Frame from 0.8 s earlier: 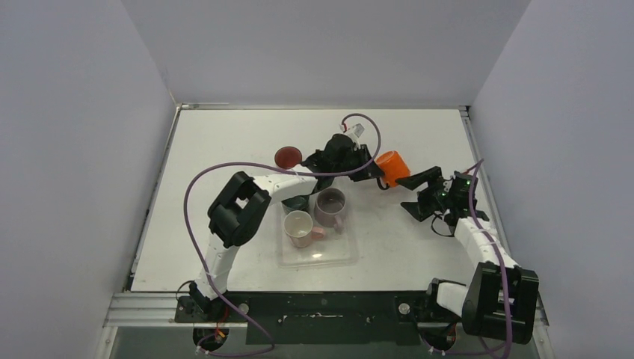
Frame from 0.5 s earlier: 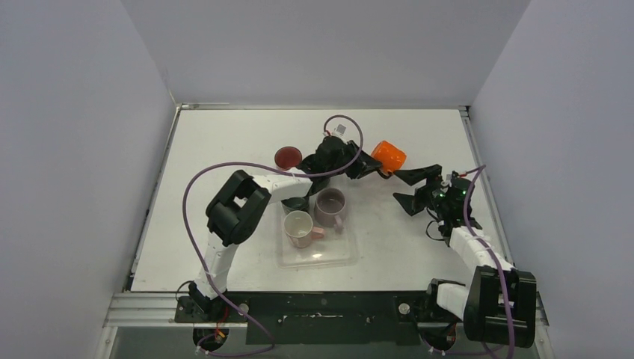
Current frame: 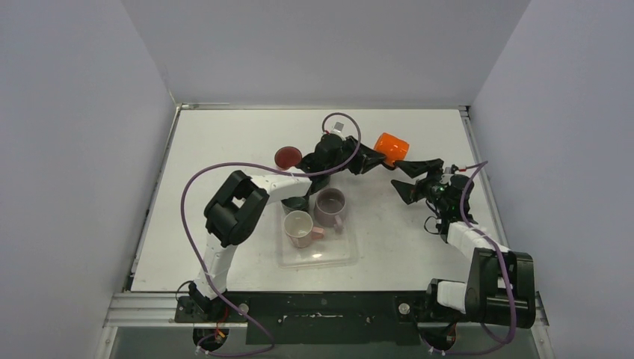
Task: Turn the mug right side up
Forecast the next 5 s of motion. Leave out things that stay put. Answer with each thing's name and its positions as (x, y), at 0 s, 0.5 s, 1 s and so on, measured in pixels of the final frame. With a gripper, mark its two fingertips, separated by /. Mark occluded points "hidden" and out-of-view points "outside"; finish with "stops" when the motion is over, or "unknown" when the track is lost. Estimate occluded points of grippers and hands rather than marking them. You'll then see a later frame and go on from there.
orange mug: (391, 149) (393, 148) (391, 146) (383, 158) (370, 188) (348, 226) (341, 240) stops
robot's left gripper: (385, 158)/(386, 156) (387, 158)/(387, 156) (387, 160)/(388, 157) (355, 153)/(371, 146) (276, 155)/(298, 148) (248, 161)/(269, 151) (236, 167)/(257, 155) (234, 169)/(255, 157) (225, 179)/(251, 165) (196, 181)/(225, 168) (177, 191)/(208, 177)
robot's right gripper: (395, 163)/(392, 179) (392, 162)/(390, 172) (390, 161)/(390, 163) (392, 156)/(393, 158) (373, 202)/(376, 202) (358, 240)/(361, 238) (349, 254)/(352, 252) (345, 253)/(350, 250) (337, 252)/(360, 238) (369, 190)/(402, 187) (418, 171)/(452, 178)

